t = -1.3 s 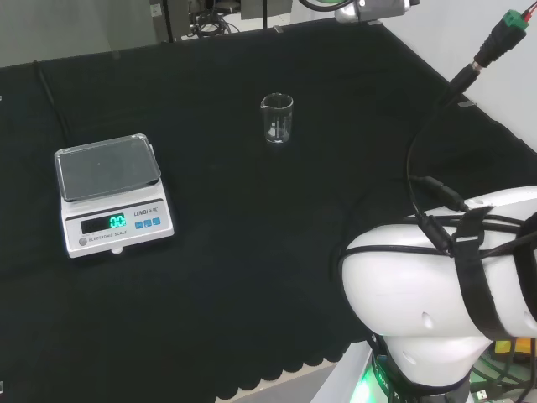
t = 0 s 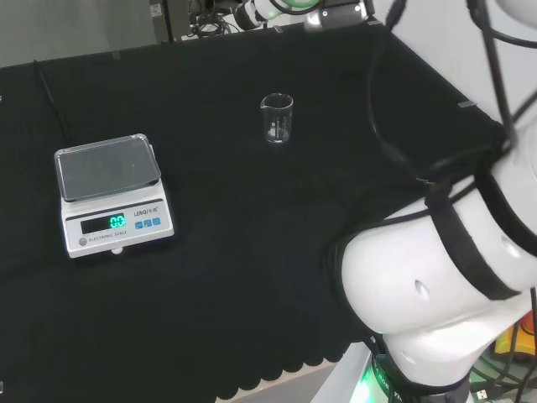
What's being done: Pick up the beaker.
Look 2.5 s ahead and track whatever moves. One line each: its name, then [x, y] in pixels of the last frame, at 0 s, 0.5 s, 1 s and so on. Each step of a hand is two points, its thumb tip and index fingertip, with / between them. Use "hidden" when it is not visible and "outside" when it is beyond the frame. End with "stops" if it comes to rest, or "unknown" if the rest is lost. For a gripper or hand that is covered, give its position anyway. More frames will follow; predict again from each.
five-fingered robot hand: [234, 17]/[264, 2] [243, 44]/[268, 21] [252, 71]/[272, 41] [256, 92]/[272, 60] [257, 109]/[270, 80] [258, 123]/[268, 96]

